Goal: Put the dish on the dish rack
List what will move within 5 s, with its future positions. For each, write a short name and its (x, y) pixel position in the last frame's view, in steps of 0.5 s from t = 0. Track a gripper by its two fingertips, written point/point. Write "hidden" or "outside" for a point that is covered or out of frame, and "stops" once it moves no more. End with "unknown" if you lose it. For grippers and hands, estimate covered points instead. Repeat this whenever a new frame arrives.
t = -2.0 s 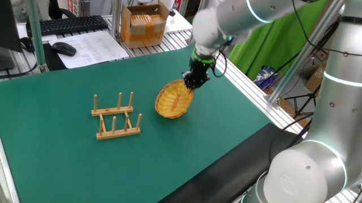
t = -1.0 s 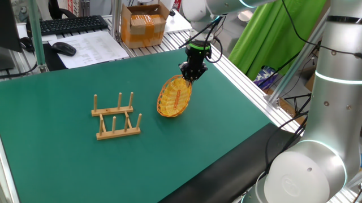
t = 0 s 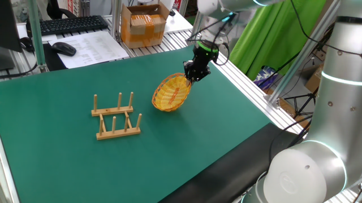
yellow woven basket dish: (171, 92) (172, 90) (173, 89) (176, 86) (175, 83) (173, 81) (173, 78) (174, 79) (174, 80) (166, 81) (160, 85)
gripper: (187, 85)/(188, 86) (187, 82)/(189, 83) (189, 79)/(190, 79) (190, 73)/(191, 73) (189, 71)/(191, 71) (188, 68)/(190, 68) (188, 66)/(189, 66) (188, 67)/(190, 67) (185, 66)/(186, 66) (177, 68)/(178, 68) (173, 71)/(174, 70)

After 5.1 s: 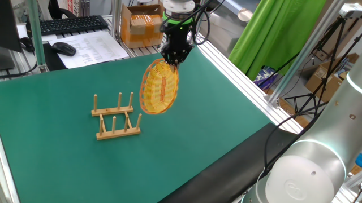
yellow woven basket dish: (159, 86) (154, 88) (149, 90) (145, 92) (143, 93) (143, 93) (143, 93) (141, 92) (140, 90) (138, 89) (137, 87)
gripper: (173, 71)/(174, 70) (167, 73)/(169, 73) (164, 75)/(165, 75) (160, 79)/(161, 79) stops

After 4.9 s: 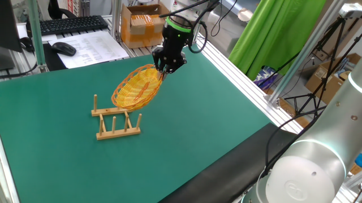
yellow woven basket dish: (137, 87) (137, 87) (136, 85) (136, 84) (135, 83) (133, 83) (133, 82) (130, 83) (129, 85) (126, 87) (126, 88)
gripper: (159, 79)/(160, 79) (156, 76)/(158, 76) (155, 73)/(157, 73) (153, 70)/(154, 70) (152, 68)/(153, 68) (149, 68)/(151, 68) (150, 68)/(151, 68) (147, 69)/(149, 69) (145, 70)/(147, 70) (143, 72)/(145, 71) (142, 73)/(143, 73)

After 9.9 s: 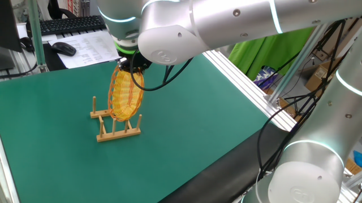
yellow woven basket dish: (126, 92) (125, 94) (132, 97) (141, 100) stops

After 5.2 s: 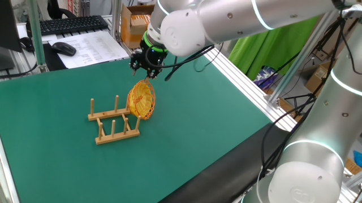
gripper: (134, 74)/(143, 79) (133, 75)/(143, 78) (133, 75)/(143, 78) (133, 76)/(143, 77) (134, 77)/(144, 79) (133, 80)/(143, 83) (130, 82)/(140, 85) (130, 82)/(139, 85) (134, 84)/(134, 84) (129, 82)/(130, 82) (134, 77)/(135, 77)

